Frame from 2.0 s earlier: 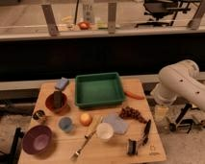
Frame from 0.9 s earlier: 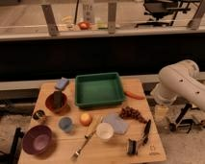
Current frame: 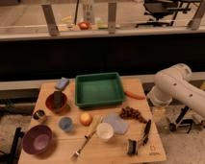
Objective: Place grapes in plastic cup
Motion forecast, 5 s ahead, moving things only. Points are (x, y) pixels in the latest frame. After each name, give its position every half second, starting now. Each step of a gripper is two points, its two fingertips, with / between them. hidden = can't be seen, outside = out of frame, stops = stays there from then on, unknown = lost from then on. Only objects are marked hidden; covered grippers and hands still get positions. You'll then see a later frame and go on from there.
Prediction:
robot's right gripper: (155, 117)/(148, 95) (150, 118)/(142, 97) (146, 118)/(137, 97) (142, 117)/(134, 96) (140, 117)/(133, 97) (139, 117)/(132, 97) (140, 116)/(133, 96) (140, 116)/(133, 96) (140, 116)/(133, 97) (140, 118)/(132, 98) (140, 119)/(132, 100)

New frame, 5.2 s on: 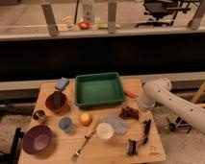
bunch of dark red grapes: (132, 114) (132, 114) (132, 115) (132, 116) (132, 115) (133, 113) (132, 111) (126, 111) (121, 110) (116, 110) (111, 109)
robot's right gripper: (140, 119)/(132, 100) (139, 119)/(130, 101) (137, 120)/(128, 102) (131, 116)/(127, 109) (129, 113)/(128, 112) (130, 111)/(129, 109) (132, 105)/(131, 104) (134, 100)/(133, 99) (133, 99)/(132, 97) (121, 99)/(120, 98) (113, 99)/(112, 98)

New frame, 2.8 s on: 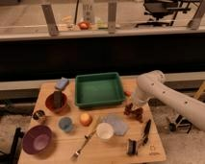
bunch of dark red grapes: (134, 111) (129, 111) (123, 110) (118, 110) (113, 109) (108, 109) (103, 108) (98, 108) (93, 107) (88, 107) (83, 106)
robot's right gripper: (131, 107)/(130, 106) (133, 102)/(132, 101) (134, 99)/(133, 97) (125, 99)/(124, 98) (118, 99)/(117, 98) (108, 100)/(107, 99) (102, 99)/(101, 99) (97, 99)/(96, 98) (91, 99)/(90, 98) (86, 100)/(84, 99) (82, 100)/(81, 99)

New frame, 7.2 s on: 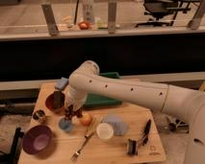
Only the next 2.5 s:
bunch of dark red grapes: (73, 112) (71, 114) (69, 115) (68, 115) (66, 116) (65, 116)
robot's right gripper: (71, 107)/(69, 106) (69, 108)/(67, 108) (66, 110)/(65, 110) (64, 111)/(63, 110) (63, 111)/(62, 111) (61, 111)/(60, 111)

